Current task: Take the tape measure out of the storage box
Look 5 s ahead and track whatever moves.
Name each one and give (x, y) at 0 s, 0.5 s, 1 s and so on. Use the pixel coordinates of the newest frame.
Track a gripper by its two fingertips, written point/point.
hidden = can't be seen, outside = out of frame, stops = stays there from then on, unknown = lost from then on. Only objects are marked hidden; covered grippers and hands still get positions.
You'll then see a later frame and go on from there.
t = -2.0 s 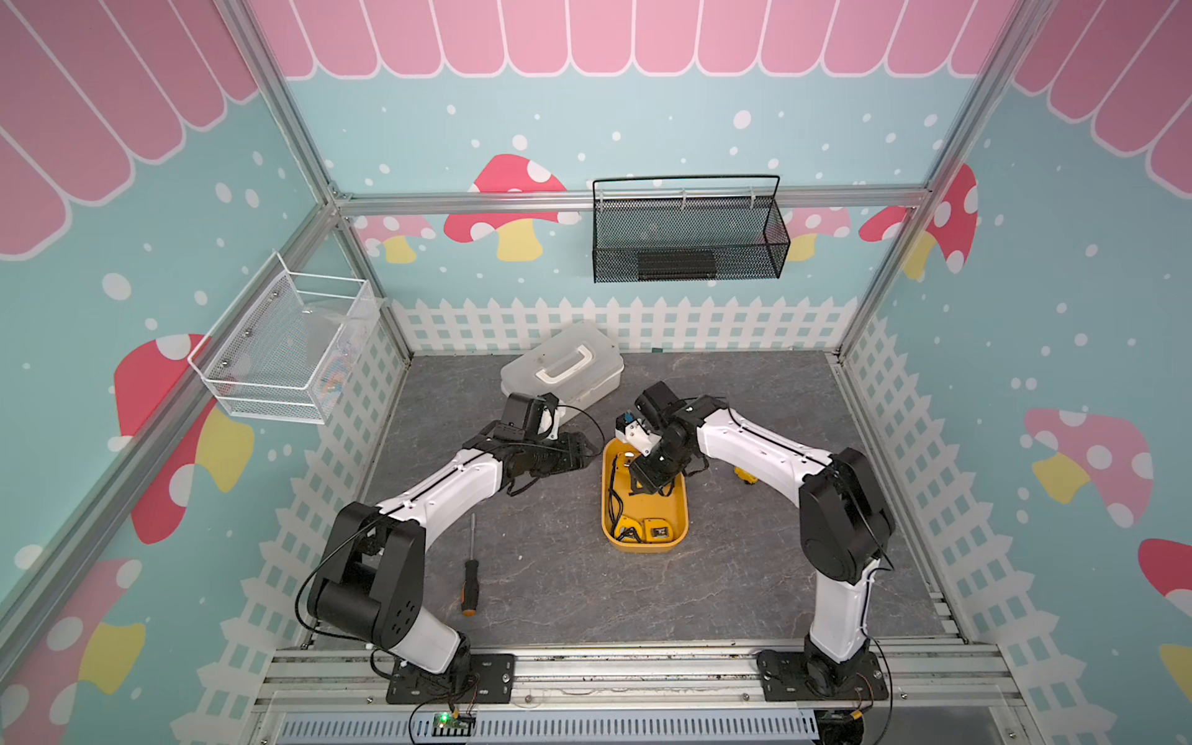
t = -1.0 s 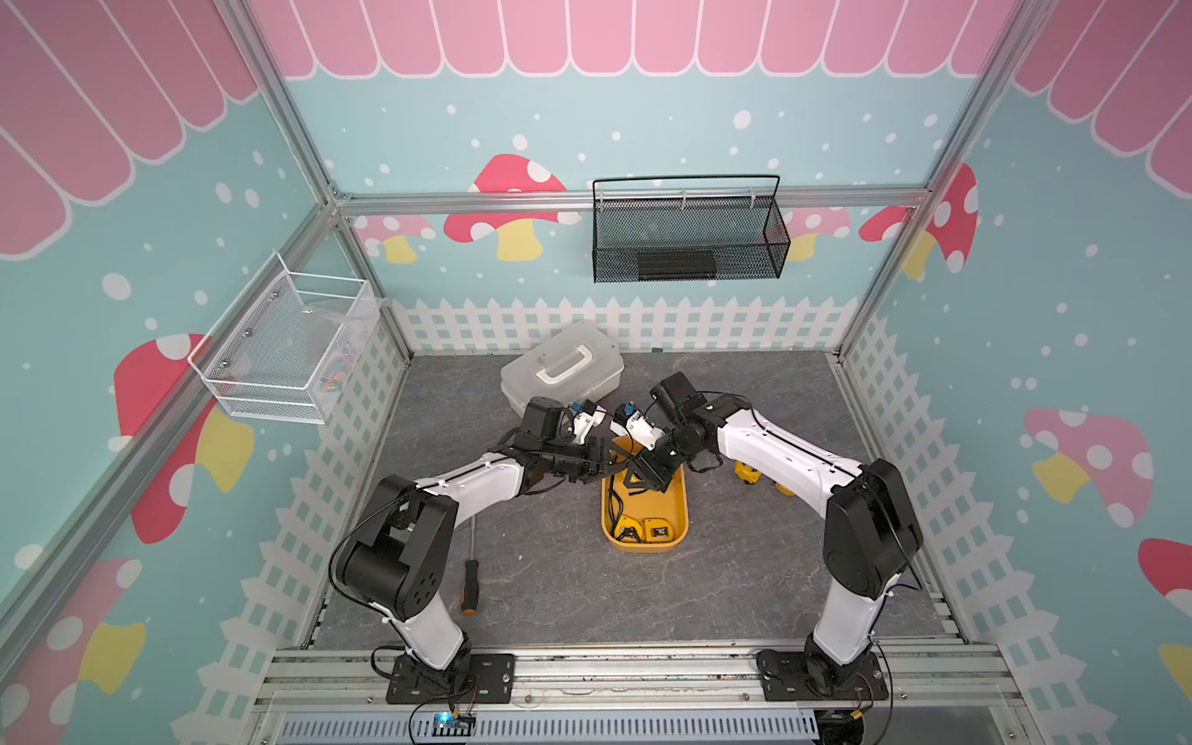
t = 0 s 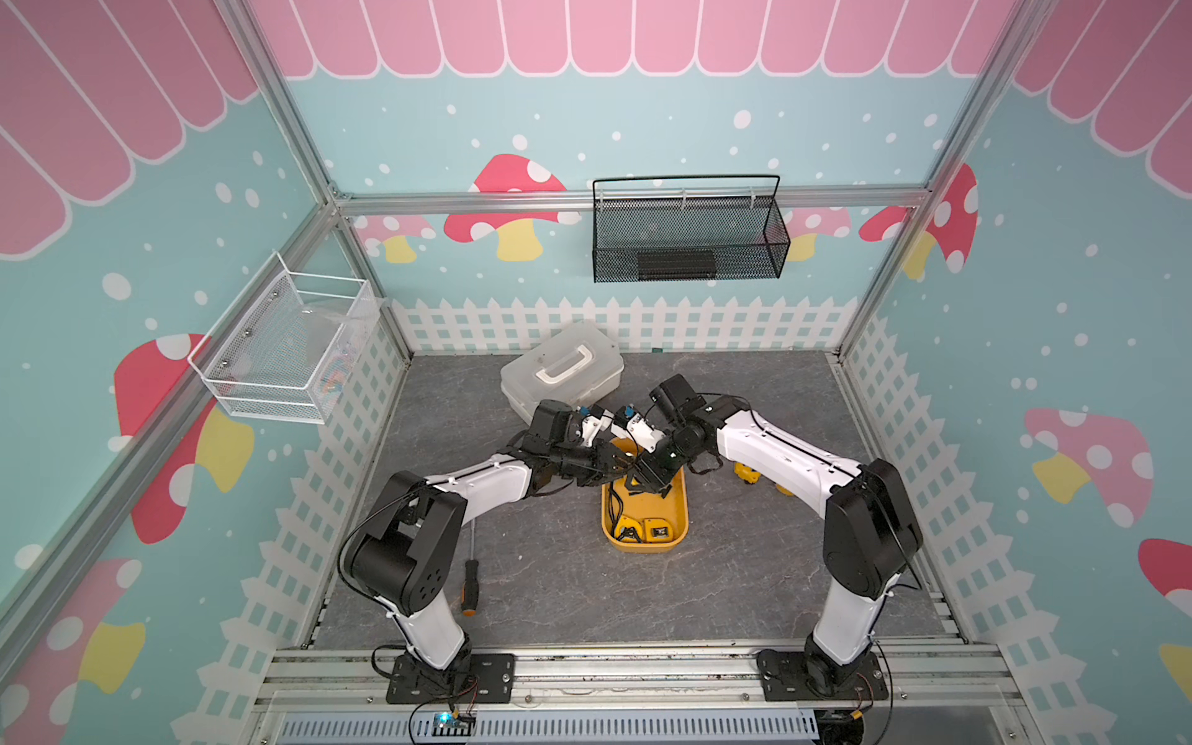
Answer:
round yellow tape measure: (633, 467) (635, 471) (579, 434) (527, 453) (517, 474) stops
robot's left gripper: (635, 471)/(639, 468) (630, 467)/(635, 464) (572, 429)/(577, 426) (516, 448)/(521, 443) (509, 468)/(515, 463) (503, 471)/(508, 466) (497, 481)/(509, 469) (489, 478)/(506, 461) (477, 470)/(497, 452) stops
robot's right gripper: (628, 486)/(644, 468) (650, 470)/(673, 449) (681, 455)/(708, 437) (677, 456)/(704, 440) (676, 460)/(703, 444) (676, 461)/(702, 445) (676, 462)/(702, 445) (660, 469)/(685, 452) (643, 480)/(666, 460) (645, 489)/(668, 467) (645, 495)/(663, 475)

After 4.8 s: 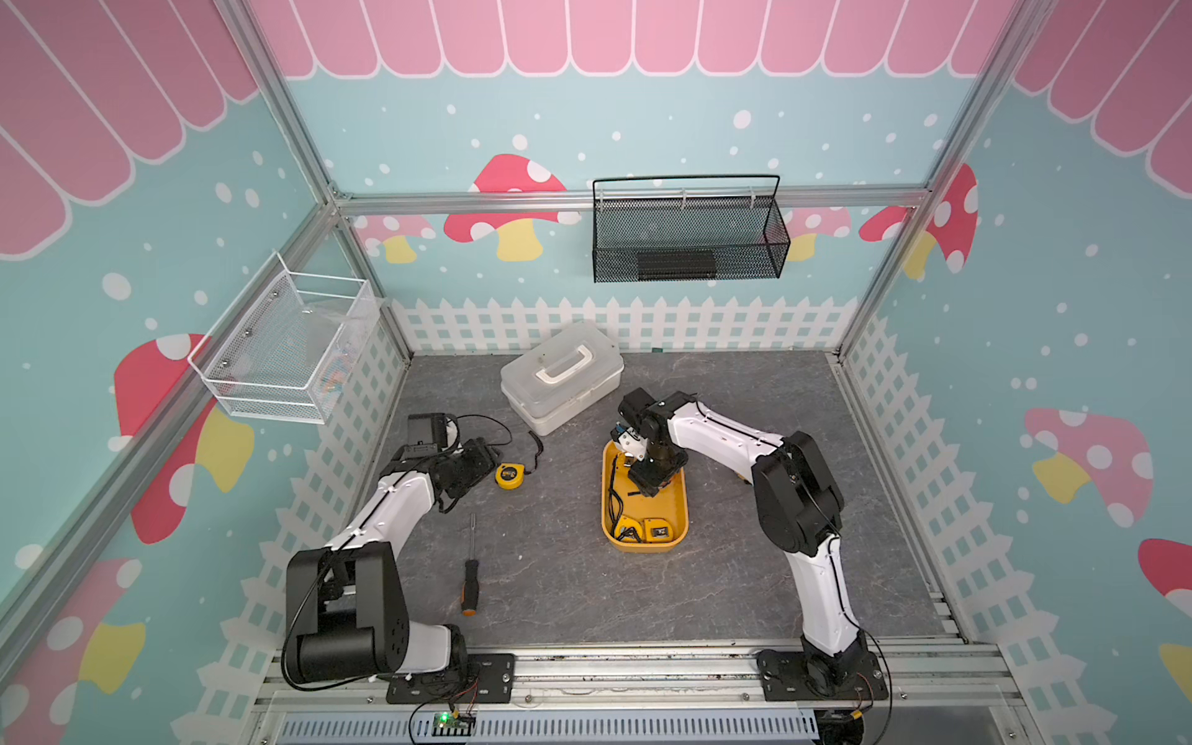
pink tape measure: hidden hidden hidden (656, 485) (654, 482) (653, 482) (654, 472) (655, 459) (649, 461) stops
robot's left gripper: (480, 473)/(501, 455) (481, 474)/(502, 456) (482, 475)/(503, 457) (482, 475)/(503, 457) (482, 475)/(503, 457) (483, 477)/(505, 458) (506, 470)/(528, 454) (572, 456)/(590, 445) (622, 456)/(636, 445) (640, 453)/(650, 446) (642, 459)/(647, 456)
robot's right gripper: (645, 493)/(665, 473) (642, 506)/(658, 485) (638, 509)/(657, 481) (640, 503)/(654, 471) (648, 502)/(661, 472) (649, 500)/(659, 478) (648, 483)/(660, 464) (642, 463)/(656, 447) (636, 469)/(648, 454) stops

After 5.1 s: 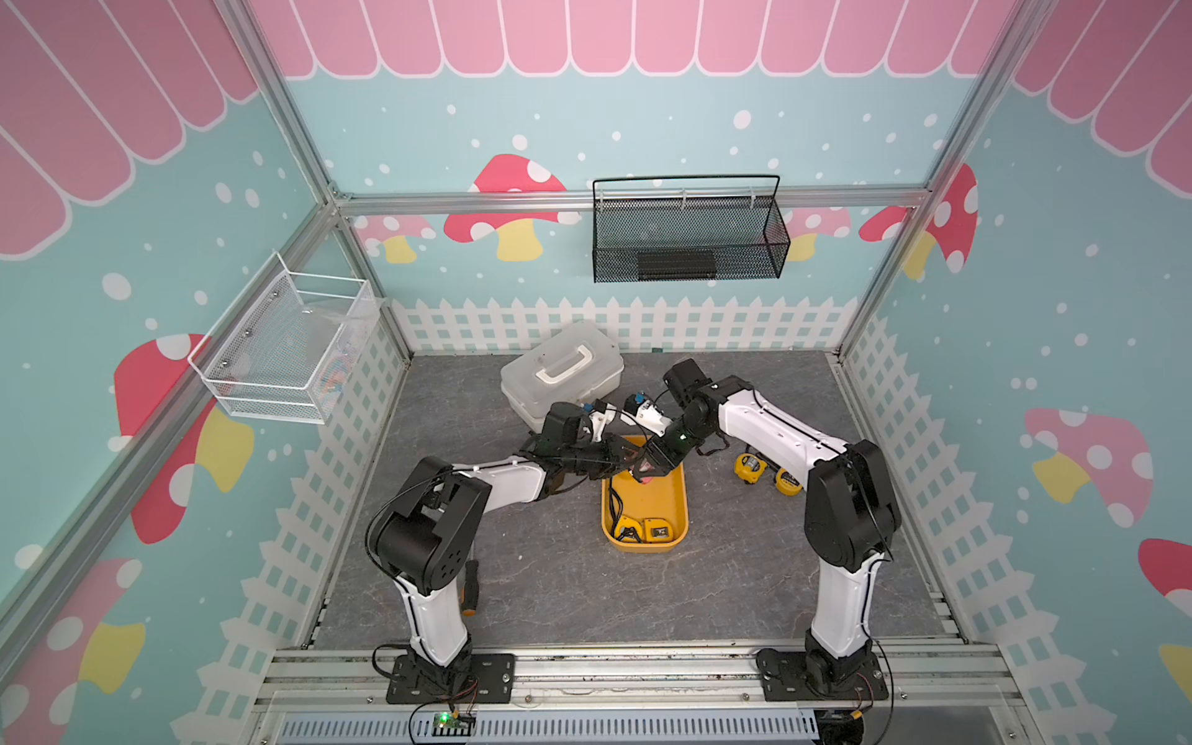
pink tape measure: (644, 464) (641, 469) (564, 432) (512, 453) (482, 464) stops
robot's left gripper: (642, 460)/(647, 456) (637, 459)/(642, 456) (558, 423)/(563, 419) (481, 447)/(485, 441) (473, 462)/(477, 455) (472, 462)/(477, 454) (466, 472)/(477, 455) (451, 474)/(465, 453) (440, 467)/(457, 445) (451, 476)/(467, 454) (453, 476)/(470, 453)
robot's right gripper: (637, 473)/(650, 459) (647, 461)/(667, 441) (668, 455)/(691, 436) (668, 457)/(690, 438) (668, 459)/(690, 441) (669, 460)/(691, 442) (669, 460)/(691, 442) (660, 461)/(682, 443) (631, 474)/(653, 454) (618, 472)/(640, 450) (624, 483)/(641, 463)

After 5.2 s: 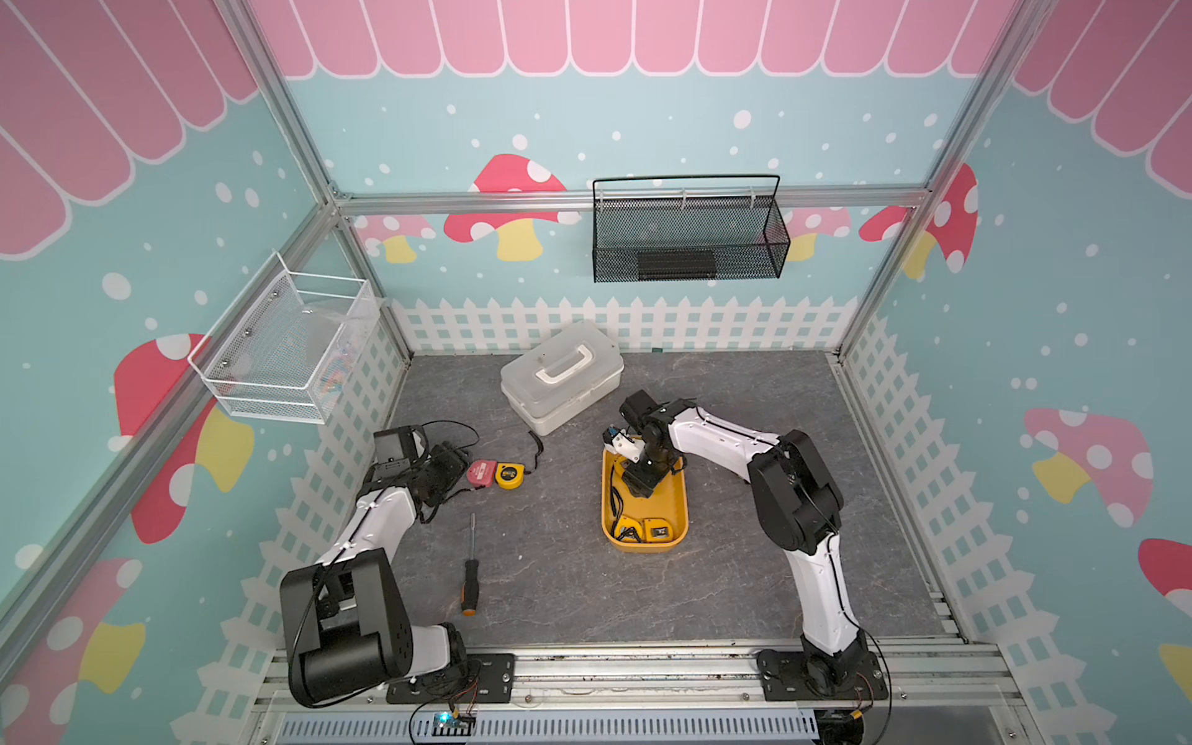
yellow tape measure with straight strap: (629, 467) (631, 469) (631, 469) (638, 479) (644, 484) (651, 472) (658, 460) (715, 462) (743, 486) (751, 498) (750, 503)
robot's left gripper: (454, 477)/(470, 454) (458, 475)/(475, 453) (458, 475)/(476, 452) (458, 474)/(475, 452) (458, 473)/(475, 451) (458, 474)/(475, 451) (458, 474)/(475, 451) (459, 473)/(476, 451) (461, 475)/(478, 452) (461, 475)/(479, 452) (482, 479)/(503, 458)
robot's right gripper: (635, 493)/(652, 472) (632, 490)/(653, 464) (624, 482)/(643, 462) (638, 492)/(653, 474) (637, 496)/(658, 473) (639, 490)/(653, 473) (650, 466)/(666, 449) (710, 450)/(731, 437) (731, 490)/(753, 479) (736, 505)/(758, 495) (734, 508)/(761, 496)

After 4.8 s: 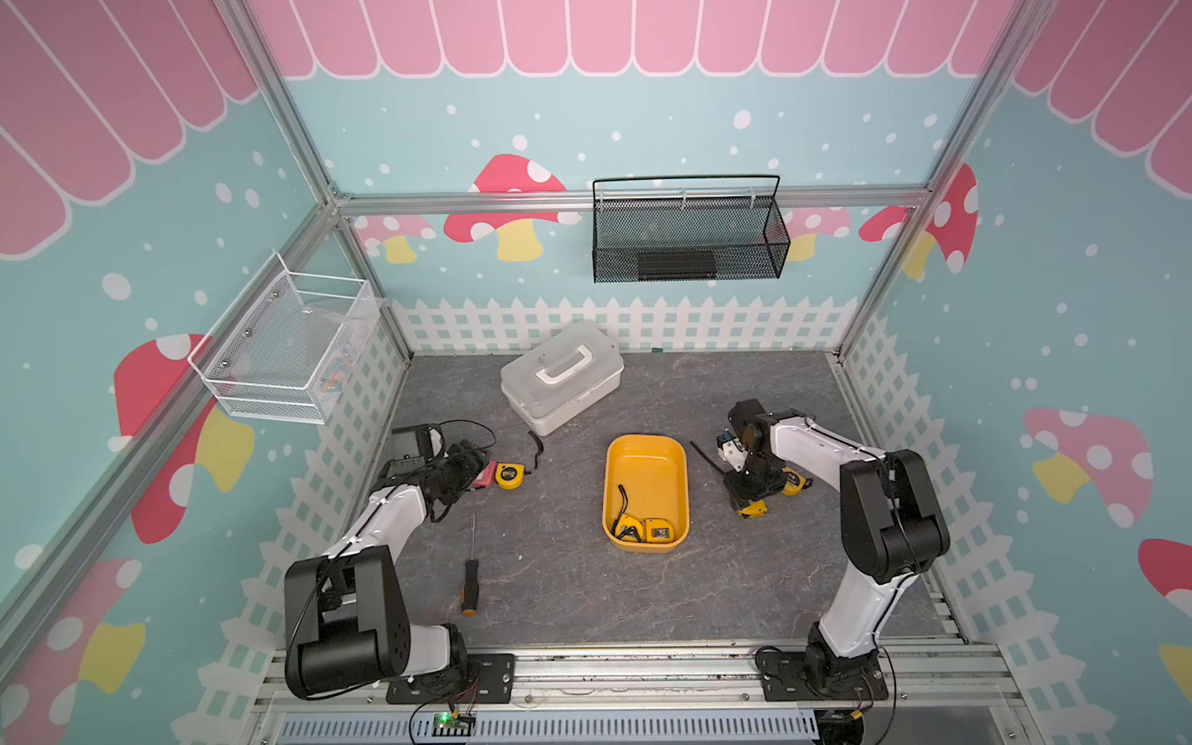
yellow tape measure with kinked strap: (659, 531) (659, 531) (659, 531) (659, 531) (659, 531) (658, 529) (659, 518) (659, 516) (659, 518) (658, 510) (654, 503)
robot's left gripper: (471, 476)/(489, 454) (512, 462)/(540, 448) (602, 472)/(635, 480) (627, 508)/(660, 519) (617, 524)/(652, 533) (622, 524)/(652, 532) (633, 505)/(655, 511) (627, 502)/(655, 511) (633, 511)/(663, 521) (624, 496)/(653, 504) (620, 485)/(648, 496)
robot's right gripper: (737, 507)/(759, 497) (729, 489)/(762, 475) (720, 460)/(754, 446) (716, 467)/(750, 453) (716, 473)/(749, 459) stops

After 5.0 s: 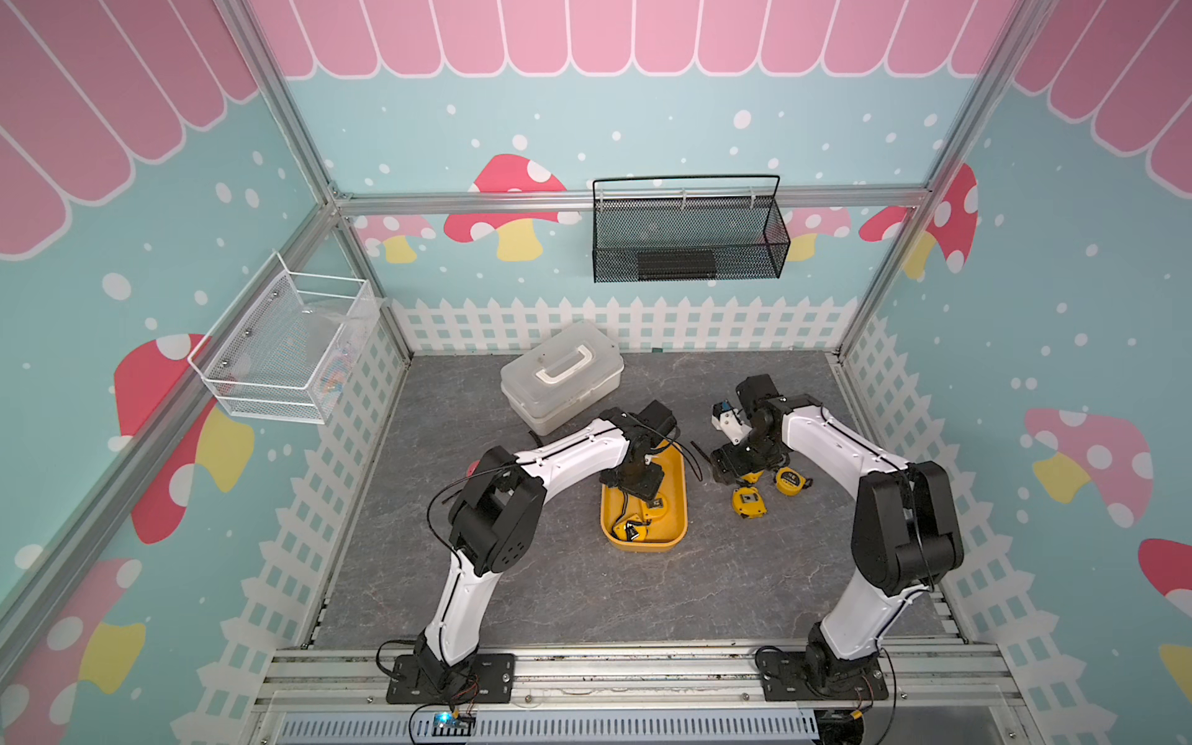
yellow tape measure with kinked strap: (654, 503) (654, 503) (656, 505) (657, 506) (658, 505) (638, 468) (591, 442) (540, 472) (517, 501) (507, 505) (503, 507)
robot's left gripper: (620, 484)/(649, 496) (632, 484)/(655, 505) (646, 488)/(662, 516) (648, 495)/(660, 523) (649, 495)/(661, 516) (637, 455)/(655, 473) (578, 430)/(601, 442) (528, 468)/(554, 473) (506, 502)/(532, 501) (494, 504)/(520, 500) (489, 508)/(518, 503)

